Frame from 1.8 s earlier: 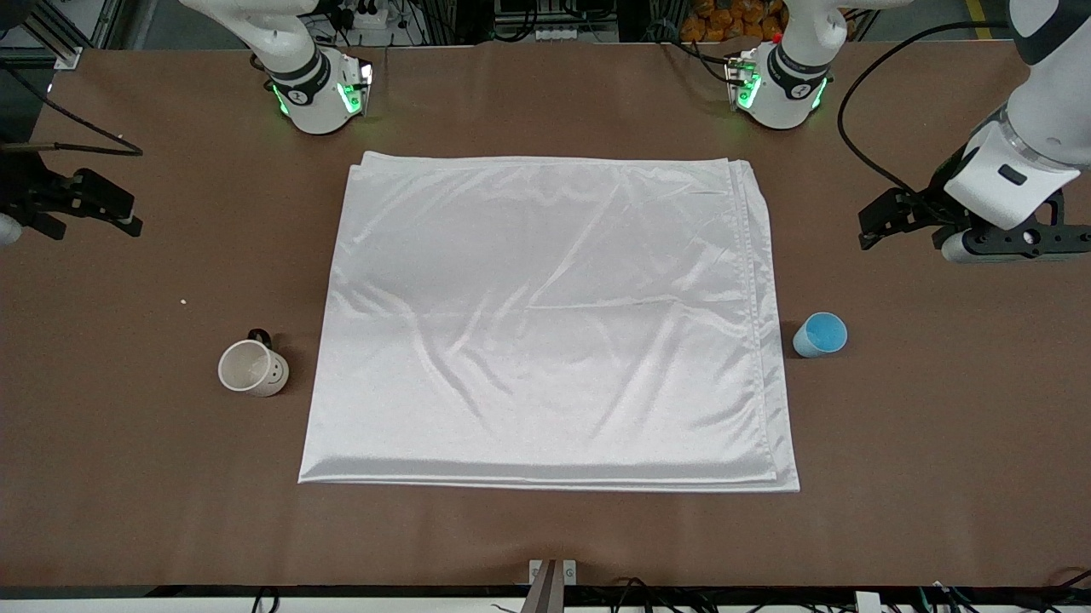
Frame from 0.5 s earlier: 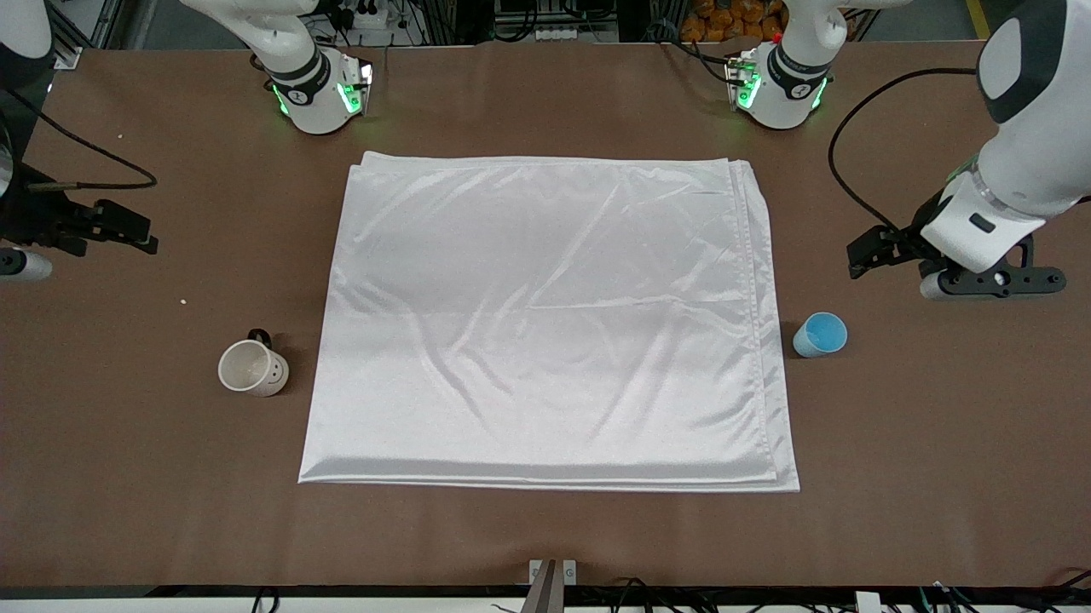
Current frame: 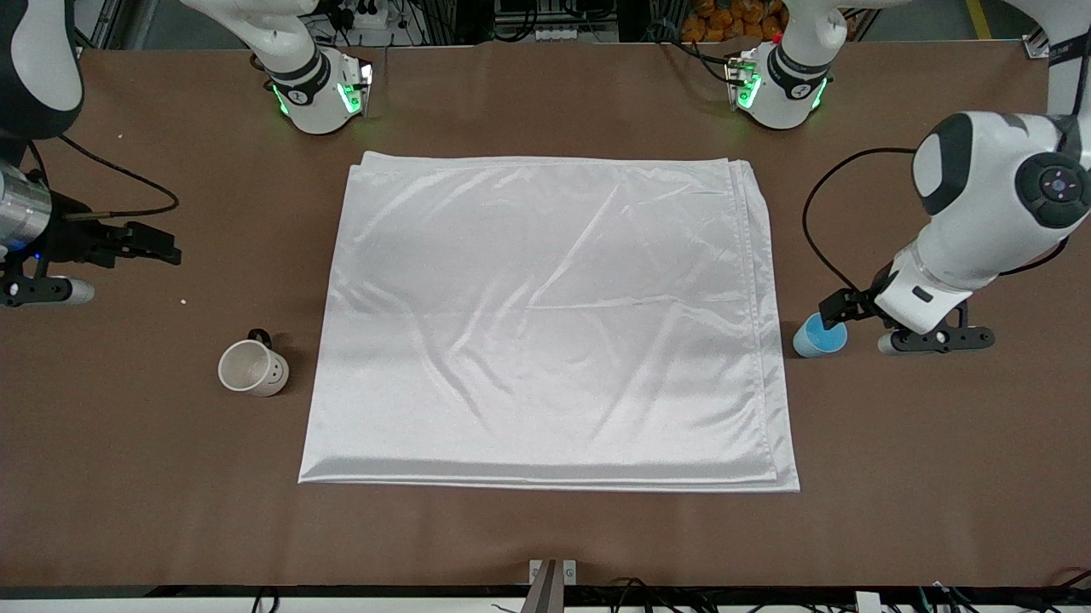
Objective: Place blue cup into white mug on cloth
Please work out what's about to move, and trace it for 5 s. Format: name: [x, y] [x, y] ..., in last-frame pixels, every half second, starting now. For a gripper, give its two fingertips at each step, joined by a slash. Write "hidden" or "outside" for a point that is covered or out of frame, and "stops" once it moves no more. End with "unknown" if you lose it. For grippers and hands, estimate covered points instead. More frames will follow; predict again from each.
white mug: [254, 366] [254, 366] [254, 366] [254, 366] [254, 366] [254, 366] [254, 366] [254, 366] [246, 370] [254, 375] [330, 372]
blue cup: [820, 335] [820, 335] [820, 335] hidden hidden [820, 335] [823, 344] [839, 351] [858, 341] [870, 318] [872, 305]
robot's left gripper: [827, 326]/[882, 323] [804, 338]/[853, 335] [785, 335]/[831, 333] [779, 341]/[820, 339] [788, 341]/[808, 341] [799, 343]/[801, 343] [804, 350]/[806, 350] [821, 356]/[823, 356] [837, 349]/[840, 349] [853, 314]/[855, 314] [852, 304]/[855, 304]
robot's right gripper: [117, 261]/[177, 258] [176, 279]/[226, 279] [210, 289]/[257, 289] [233, 307]/[278, 305] [234, 317]/[279, 316] [238, 323]/[279, 322] [248, 328]/[273, 327] [257, 329]/[265, 329] [251, 331]/[259, 331] [245, 334]/[254, 333] [327, 331]/[337, 330]

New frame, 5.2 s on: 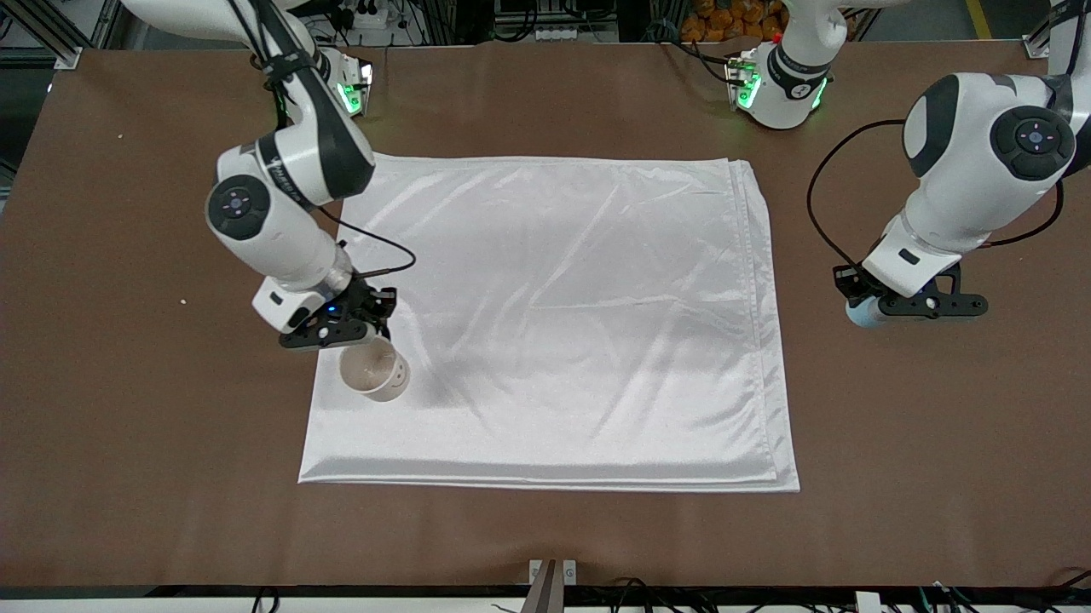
white mug: [375, 368] [486, 337] [550, 318] [578, 308] stops
blue cup: [871, 305] [871, 305] [871, 305] [870, 305] [865, 304] [838, 300] [806, 295] hidden [626, 268] [600, 275] [598, 288]
robot's left gripper: [852, 303]/[855, 303] [853, 303]/[855, 303] [853, 303]/[855, 303] [852, 303]/[855, 303] [850, 303]/[852, 303] [826, 301]/[828, 301] [749, 288]/[752, 288] [656, 269]/[658, 269] [601, 267]/[603, 267] [579, 278]/[580, 278] [579, 294]/[581, 293]
robot's right gripper: [373, 323]/[383, 322] [482, 295]/[491, 294] [547, 282]/[555, 281] [572, 264]/[581, 262] [564, 272]/[583, 268] [536, 272]/[582, 264] [437, 238]/[494, 240] [302, 198]/[369, 204] [173, 237]/[242, 242] [141, 242]/[210, 250] [111, 255]/[182, 263]

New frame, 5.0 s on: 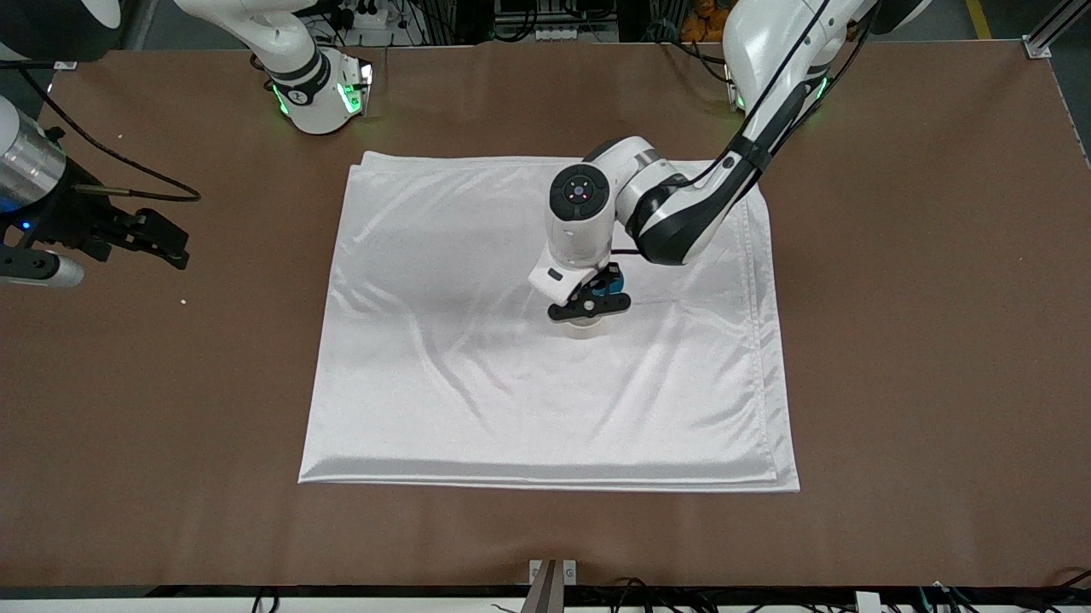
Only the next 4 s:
robot's left gripper: [579, 294]/[581, 293] [574, 294]/[576, 294] [572, 297]/[574, 297] [567, 302]/[579, 300] [563, 315]/[601, 307] [619, 312]/[672, 302] [729, 271]/[790, 268] [831, 236]/[899, 235] [870, 238]/[940, 237]
robot's right gripper: [111, 255]/[182, 263] [77, 269]/[152, 271] [55, 270]/[128, 270] [56, 268]/[129, 267] [61, 264]/[134, 256] [64, 252]/[137, 244] stops

